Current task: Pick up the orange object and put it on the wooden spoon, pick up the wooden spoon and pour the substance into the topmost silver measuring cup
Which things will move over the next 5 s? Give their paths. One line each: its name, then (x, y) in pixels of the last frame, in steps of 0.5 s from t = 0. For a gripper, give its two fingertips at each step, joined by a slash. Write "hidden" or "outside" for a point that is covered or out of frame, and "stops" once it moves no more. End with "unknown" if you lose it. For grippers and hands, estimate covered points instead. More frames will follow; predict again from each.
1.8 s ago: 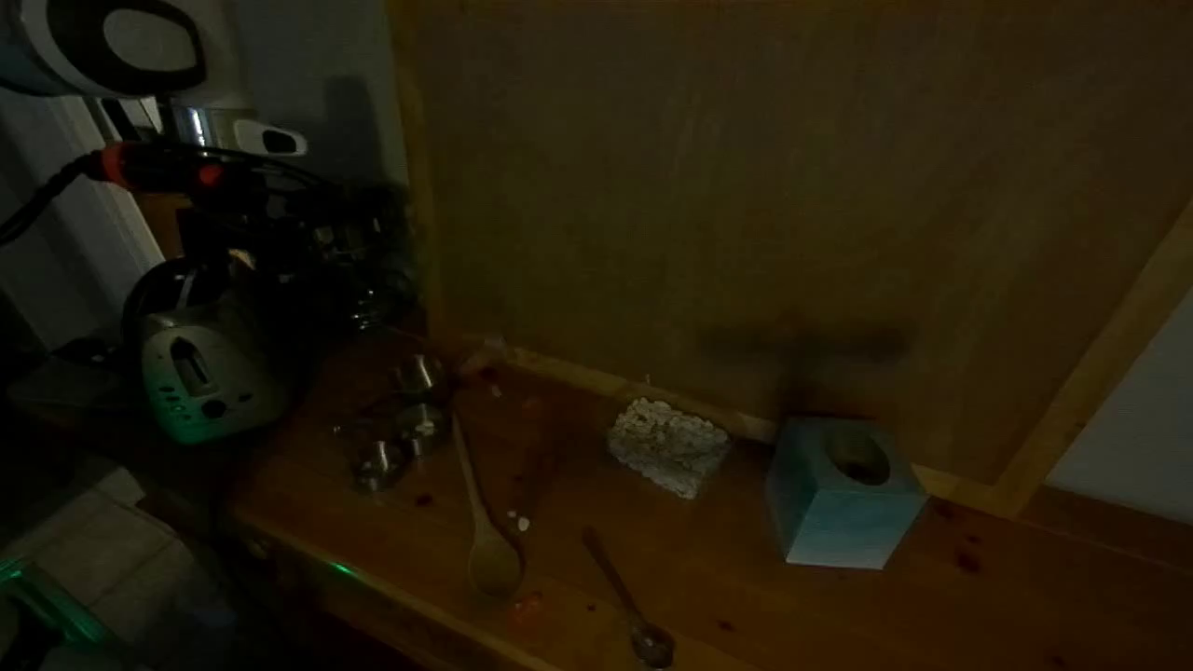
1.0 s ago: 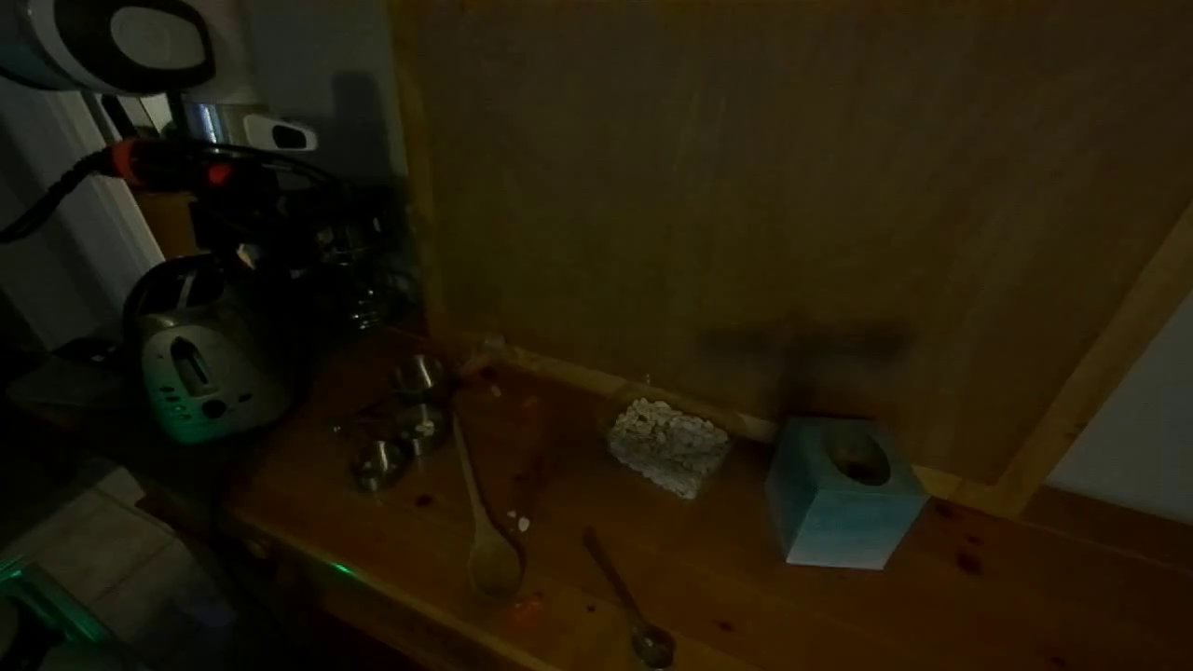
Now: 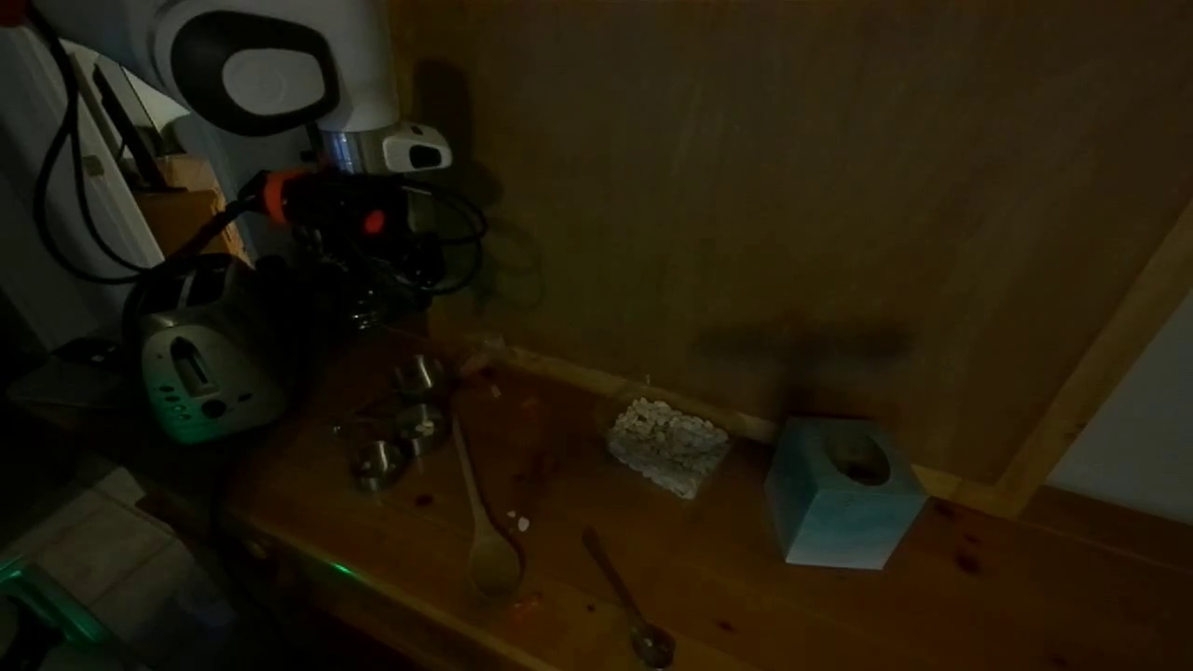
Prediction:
gripper: (425, 306)/(368, 290) (473, 344)/(420, 323) (496, 381)/(445, 357) (533, 409)/(483, 385) (553, 433)/(503, 408) (560, 450)/(512, 424) (558, 459)/(531, 444) (551, 460)/(541, 454) (550, 458)/(545, 456) (558, 460)/(554, 458) (561, 472)/(558, 471)

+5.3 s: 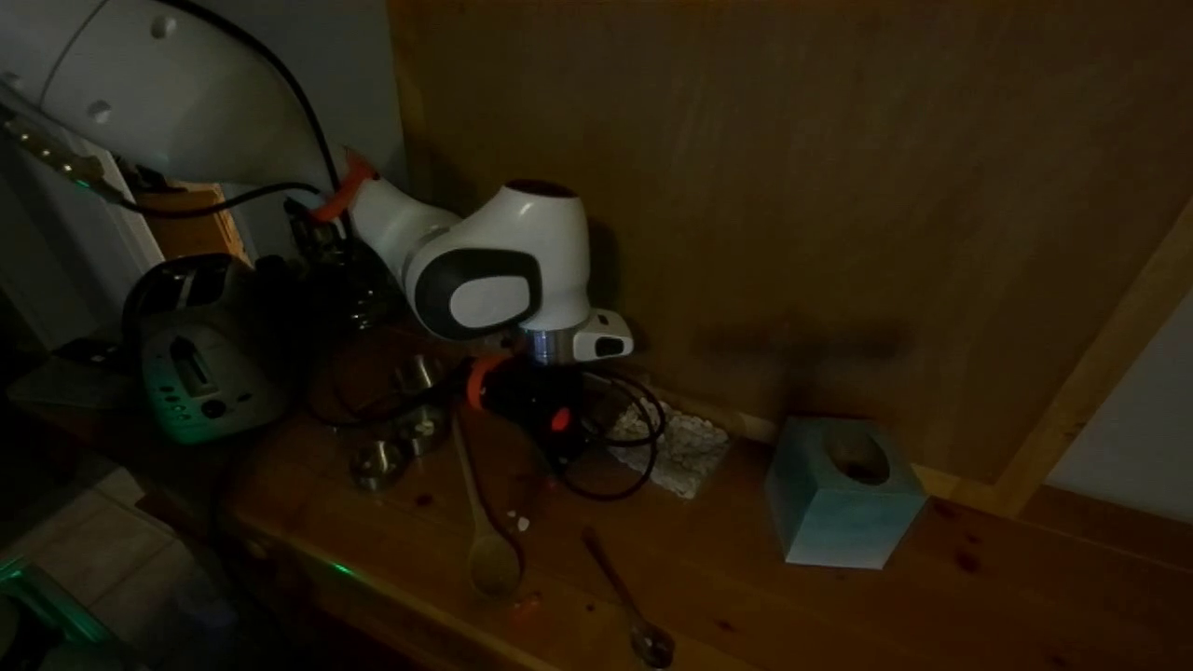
small orange piece: hidden (540, 499) (511, 520) (497, 536) (496, 552) (496, 567) (496, 568) (496, 577) stops
gripper: (560, 472)/(557, 471) (553, 490)/(550, 489) (533, 516)/(531, 513) (515, 538)/(512, 536) (509, 550)/(506, 548) (517, 562)/(497, 546) (536, 575)/(486, 538) (523, 579)/(499, 562) (522, 579)/(499, 563) (524, 544)/(466, 509) (504, 516)/(436, 485)

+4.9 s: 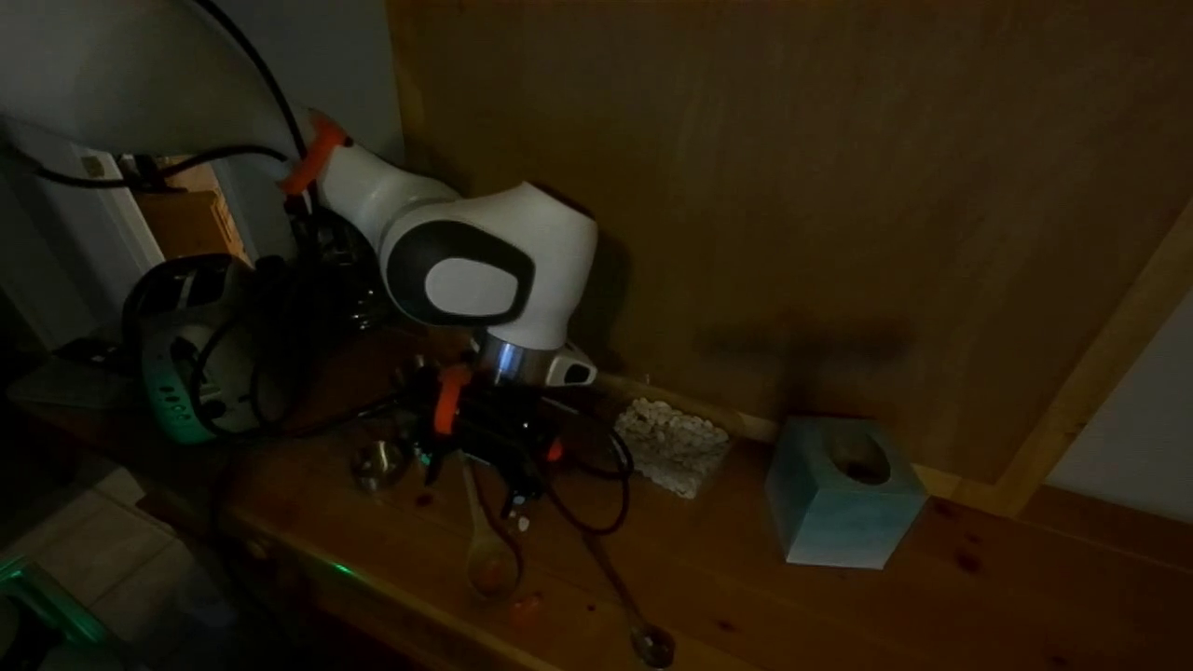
gripper: (504, 515)/(435, 485) (499, 519)/(429, 491) (482, 507)/(409, 501) (471, 481)/(396, 487) (478, 452)/(408, 459) (487, 447)/(420, 456) (490, 448)/(424, 454) (498, 449)/(450, 455) (511, 453)/(452, 460) (508, 456)/(477, 460) (499, 457)/(489, 458)

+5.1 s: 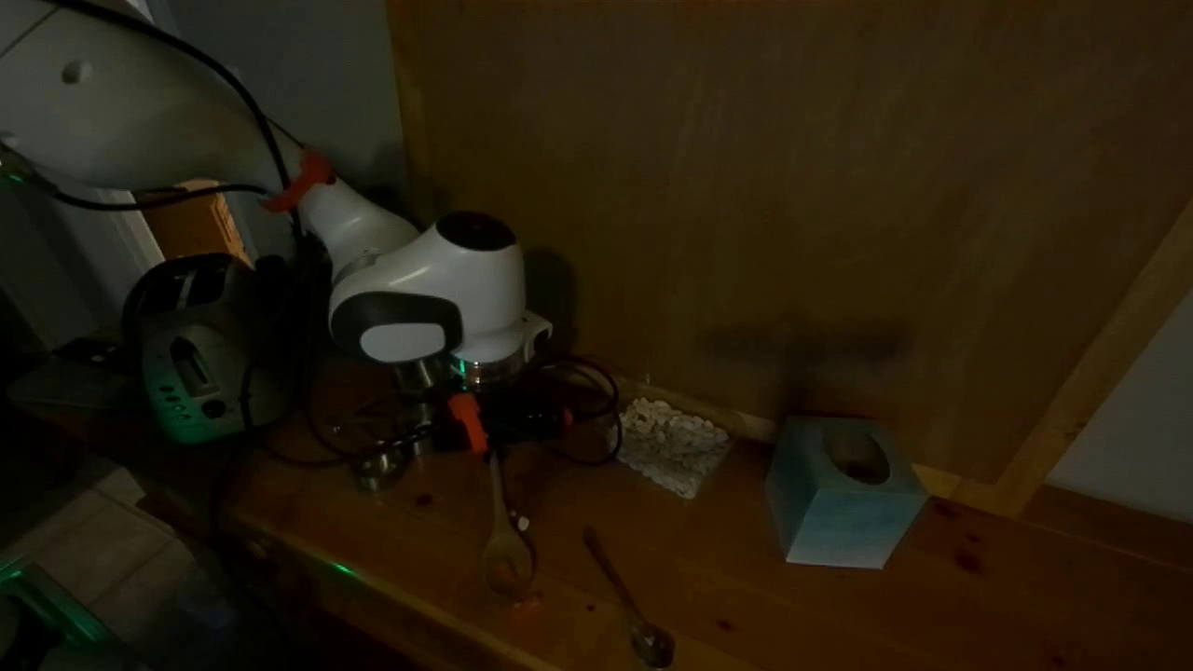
small orange piece: (503, 574) (505, 567) (505, 521) (482, 480) (460, 458) (458, 458) (444, 450) (411, 429) (401, 417) (407, 391) (410, 382)
wooden spoon: (501, 520) (501, 511) (500, 466) (477, 427) (454, 406) (452, 406) (440, 399) (414, 380) (406, 369) (406, 346) (406, 339)
gripper: (499, 457)/(489, 458) (497, 453)/(487, 455) (495, 414)/(486, 417) (469, 376)/(459, 378) (452, 367)/(443, 368) (452, 367)/(442, 369) (441, 355)/(431, 357) (415, 329)/(405, 329) (408, 308)/(399, 308) (399, 289)/(390, 290) (393, 279)/(384, 281)

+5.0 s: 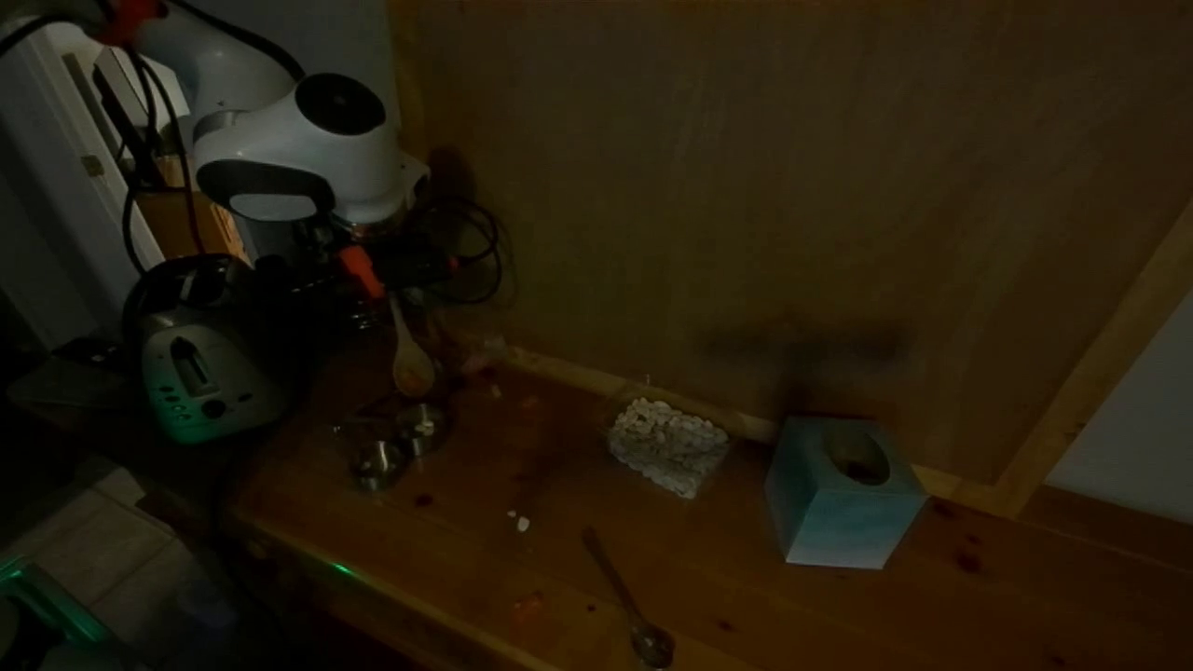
small orange piece: (410, 382) (407, 376) (408, 370) (410, 364) stops
gripper: (393, 279)/(384, 281) (382, 273)/(373, 274) (382, 266)/(373, 268) (385, 256)/(376, 258) (384, 252)/(375, 254) (382, 250)/(373, 252) (381, 247)/(372, 249) stops

